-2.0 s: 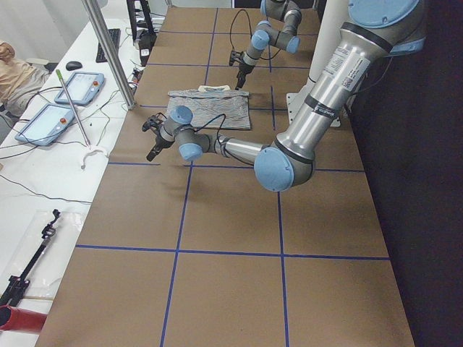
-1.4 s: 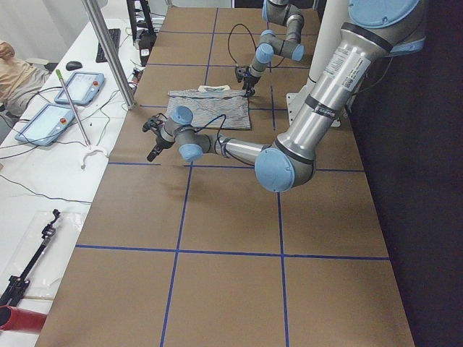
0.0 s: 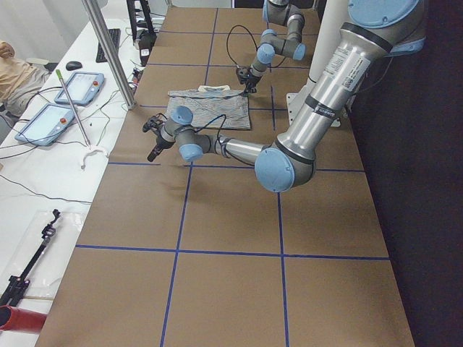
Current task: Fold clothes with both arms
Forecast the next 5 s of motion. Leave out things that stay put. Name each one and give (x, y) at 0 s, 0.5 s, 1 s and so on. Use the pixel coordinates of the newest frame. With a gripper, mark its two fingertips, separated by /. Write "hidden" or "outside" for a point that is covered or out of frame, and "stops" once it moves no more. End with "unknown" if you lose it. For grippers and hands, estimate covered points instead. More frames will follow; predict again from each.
robot's right gripper: (245, 91)/(245, 91) (250, 84)/(250, 84) (245, 86)/(243, 76) (230, 91)/(228, 79) (229, 93)/(227, 81) (227, 90)/(225, 77) (225, 81)/(222, 69) (224, 78)/(221, 65) (214, 86)/(213, 74) (207, 93)/(206, 80) (203, 89)/(202, 76)

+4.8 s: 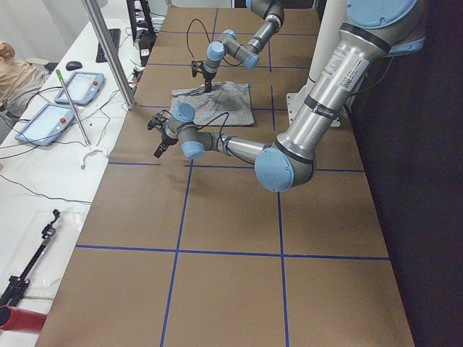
striped shirt: (212, 105) (212, 105) (212, 105) (212, 105) (212, 105) (211, 104) (210, 102) (208, 97) (205, 93) stops
robot's left gripper: (158, 156)/(168, 144) (158, 156)/(168, 144) (158, 156)/(168, 143) (158, 154)/(168, 141) (158, 153)/(169, 140) (160, 153)/(170, 140) (160, 152)/(170, 139) (160, 152)/(170, 139) (161, 149)/(171, 136) stops
robot's right gripper: (205, 92)/(204, 79) (201, 85)/(199, 72) (199, 77)/(197, 64) (201, 87)/(201, 74) (204, 93)/(204, 80) (204, 92)/(203, 79) (204, 90)/(202, 77) (200, 79)/(198, 67) (197, 71)/(195, 59) (196, 69)/(194, 58) (189, 79)/(190, 68)

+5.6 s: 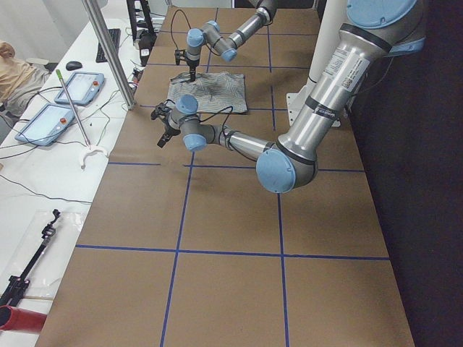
robot's left gripper: (161, 146)/(172, 134) (161, 146)/(172, 133) (162, 143)/(172, 131) (190, 124)/(195, 109) (229, 113)/(230, 97) (243, 113)/(241, 99) (244, 113)/(242, 103) (244, 112)/(241, 104) (244, 114)/(241, 106) stops
robot's right gripper: (192, 82)/(191, 70) (191, 75)/(189, 63) (189, 64)/(187, 52) (197, 60)/(196, 51) (219, 51)/(221, 46) (225, 56)/(230, 54) stops

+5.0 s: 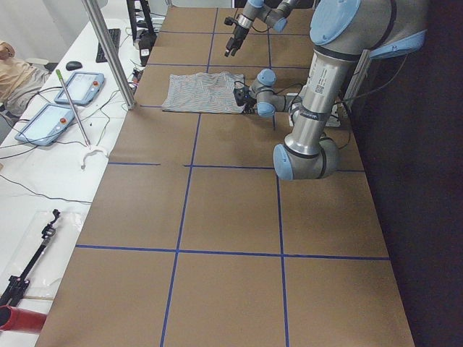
robot's left gripper: (242, 111)/(242, 108) (242, 110)/(242, 109) (240, 107)/(240, 107) (238, 107)/(237, 107) (237, 107)/(237, 107) (237, 107)/(237, 107) (237, 107)/(237, 107) (237, 107)/(237, 107) (238, 107)/(237, 107) (237, 107)/(237, 107) (237, 103)/(237, 103)
robot's right gripper: (225, 57)/(231, 57) (227, 61)/(233, 60) (228, 74)/(234, 71) (228, 80)/(235, 75) (232, 82)/(238, 78) (234, 83)/(239, 79) (234, 85)/(239, 80) (235, 85)/(238, 82) stops

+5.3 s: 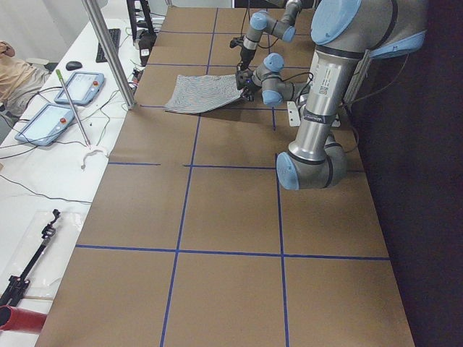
striped shirt: (206, 93) (215, 95) (223, 97) (226, 98) (224, 98) (222, 98) stops
robot's left gripper: (242, 96)/(242, 96) (253, 82)/(253, 82) (235, 85)/(235, 85) (215, 93)/(215, 93) (211, 101)/(211, 101) (209, 105)/(209, 104) (205, 105)/(205, 105) (203, 112)/(204, 103) (199, 116)/(203, 103) stops
robot's right gripper: (240, 78)/(240, 77) (257, 62)/(258, 62) (248, 69)/(248, 68) (229, 76)/(229, 76) (217, 83)/(217, 82) (213, 83)/(213, 83) (212, 82)/(212, 82) (210, 84)/(214, 79) (214, 88)/(218, 79) (222, 92)/(223, 82) (225, 94)/(226, 83)

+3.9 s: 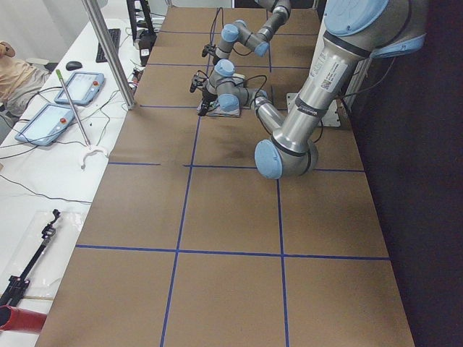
striped shirt: (220, 98) (220, 98) (220, 97) (216, 96) (213, 94) stops
robot's left gripper: (199, 116)/(203, 102) (199, 118)/(203, 104) (199, 119)/(203, 105) (199, 118)/(203, 104) (199, 118)/(203, 104) (200, 119)/(203, 105) (202, 117)/(205, 103) (206, 111)/(206, 98) (207, 109)/(207, 97) (196, 114)/(196, 103) (179, 113)/(178, 101)
robot's right gripper: (212, 87)/(217, 78) (221, 92)/(222, 82) (226, 94)/(226, 83) (219, 93)/(219, 81) (199, 83)/(200, 71) (189, 74)/(190, 62) (188, 75)/(188, 64) (190, 72)/(190, 62) stops

